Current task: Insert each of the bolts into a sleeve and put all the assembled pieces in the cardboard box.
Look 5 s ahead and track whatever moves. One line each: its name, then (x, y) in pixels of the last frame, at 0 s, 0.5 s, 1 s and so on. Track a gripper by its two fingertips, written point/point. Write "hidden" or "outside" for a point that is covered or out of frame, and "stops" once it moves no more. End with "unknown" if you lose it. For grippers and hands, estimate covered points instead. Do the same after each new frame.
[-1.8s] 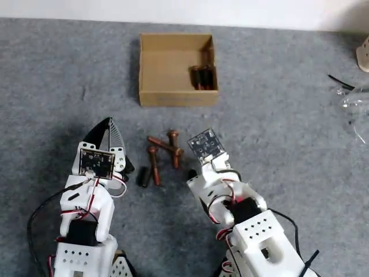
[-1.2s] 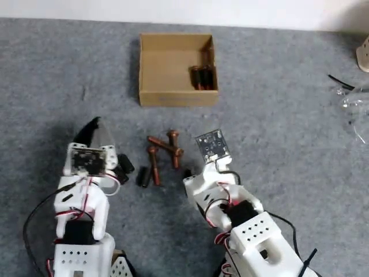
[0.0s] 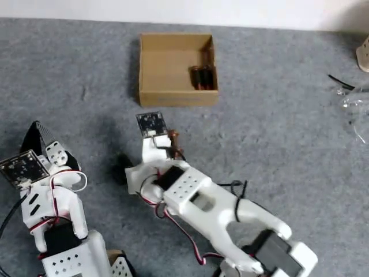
black sleeve: hidden hidden hidden hidden hidden hidden hidden hidden (184, 133) (200, 140) (215, 148)
left gripper: (35, 121)/(38, 122) (35, 121)/(38, 122) (35, 121)/(38, 122) (35, 121)/(38, 122) (35, 121)/(38, 122) (35, 121)/(38, 122) (35, 121)/(38, 122) (52, 119)/(55, 119) (89, 121)/(92, 121) (105, 131)/(111, 131) (121, 142)/(129, 141)
right gripper: (141, 173)/(152, 173) (139, 174)/(152, 175) (137, 176)/(152, 176) (137, 176)/(150, 177) (141, 176)/(152, 176) (142, 175)/(152, 176) (144, 174)/(154, 175) (155, 149)/(164, 149) (179, 133)/(189, 133) (194, 140)/(205, 140) (209, 147)/(222, 146)

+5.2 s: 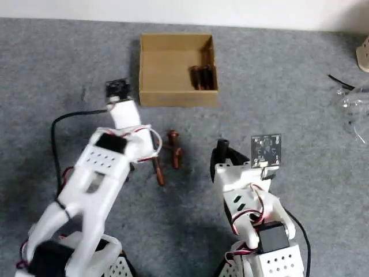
copper-colored bolt: (157, 165) (157, 165) (157, 165) (157, 165) (157, 165) (160, 165) (152, 163) (139, 156) (130, 148) (126, 144) (128, 141)
left gripper: (128, 147)/(136, 145) (147, 160)/(159, 158) (147, 163)/(160, 161) (147, 163)/(161, 161) (148, 165)/(163, 162) (156, 162)/(163, 161) (148, 160)/(155, 159) (135, 152)/(142, 150) (125, 143)/(133, 140) (122, 137)/(132, 134) (124, 134)/(134, 131)

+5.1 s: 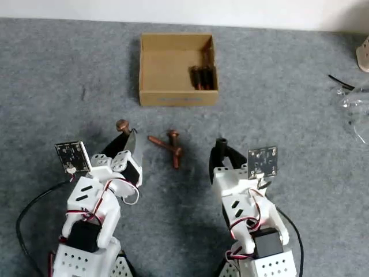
black sleeve: (220, 149) (191, 163) (180, 168) (180, 169) (180, 169) (180, 169) (181, 169) (181, 168) (181, 168) hidden (184, 166)
copper-colored bolt: (128, 140) (125, 127) (146, 130) (157, 136) (165, 143) (170, 150) (172, 153) (177, 160) (177, 160) (179, 163) (184, 165)
left gripper: (125, 133)/(134, 130) (120, 119)/(131, 115) (141, 122)/(153, 118) (152, 129)/(164, 126) (159, 136)/(170, 134) (164, 143)/(174, 142) (166, 146)/(176, 145) (170, 151)/(181, 150) (169, 151)/(185, 150) (157, 146)/(191, 145) (135, 133)/(153, 127)
right gripper: (214, 148)/(227, 147) (183, 162)/(194, 156) (173, 167)/(183, 160) (172, 167)/(182, 161) (172, 167)/(182, 161) (173, 168)/(183, 162) (173, 168)/(183, 161) (174, 167)/(184, 160) (174, 167)/(184, 160) (174, 166)/(184, 160) (176, 164)/(187, 157)

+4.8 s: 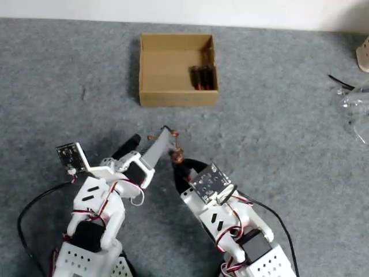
black sleeve: (182, 168) (187, 163) (197, 158) (197, 152) (197, 149) (193, 131) hidden hidden hidden hidden hidden
copper-colored bolt: (182, 166) (187, 163) (197, 156) (197, 151) (197, 148) (193, 130) (194, 103) (196, 77) (190, 73) hidden hidden
left gripper: (138, 136)/(166, 126) (129, 129)/(134, 129) (119, 135)/(122, 136) (117, 129)/(120, 129) stops
right gripper: (174, 166)/(184, 159) (179, 161)/(190, 154) (190, 156)/(201, 149) (190, 150)/(201, 144) (189, 147)/(201, 140) (186, 131)/(197, 125) (189, 104)/(200, 99) (191, 77)/(202, 74) (185, 73)/(195, 70) (184, 80)/(195, 77) (185, 81)/(199, 77)

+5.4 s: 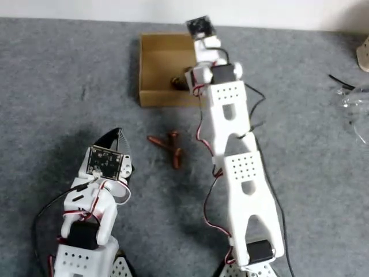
left gripper: (118, 128)/(122, 129) (117, 127)/(120, 128) (115, 126)/(118, 126) (115, 126)/(118, 126) (111, 126)/(115, 126) (80, 127)/(83, 128) (37, 131)/(41, 131) (28, 132)/(31, 133) stops
right gripper: (187, 80)/(204, 75) (184, 75)/(203, 71) (182, 70)/(202, 66) (175, 108)/(193, 101) (170, 145)/(185, 137) (153, 169)/(164, 160) (125, 172)/(136, 162) (114, 172)/(124, 161) (115, 168)/(126, 158) (116, 166)/(127, 156) (117, 165)/(129, 155)

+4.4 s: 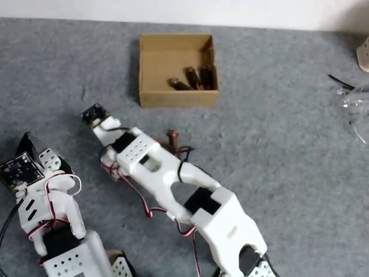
black sleeve: hidden hidden hidden hidden hidden hidden hidden hidden hidden (222, 162) (230, 166)
left gripper: (27, 132)/(29, 133) (27, 132)/(29, 133) (27, 132)/(29, 133) (27, 132)/(29, 133) (28, 132)/(31, 132) (29, 132)/(32, 132) (32, 132)/(34, 132) (37, 131)/(39, 132) (46, 128)/(49, 128) (92, 129)/(96, 131) (137, 148)/(139, 152)
right gripper: (116, 166)/(127, 156) (117, 165)/(129, 155) (118, 164)/(131, 154) (119, 165)/(132, 155) (120, 165)/(132, 156) (120, 165)/(131, 158) (123, 165)/(132, 158) (130, 160)/(138, 154) (159, 143)/(168, 137) (202, 156)/(213, 152) (224, 168)/(236, 165)

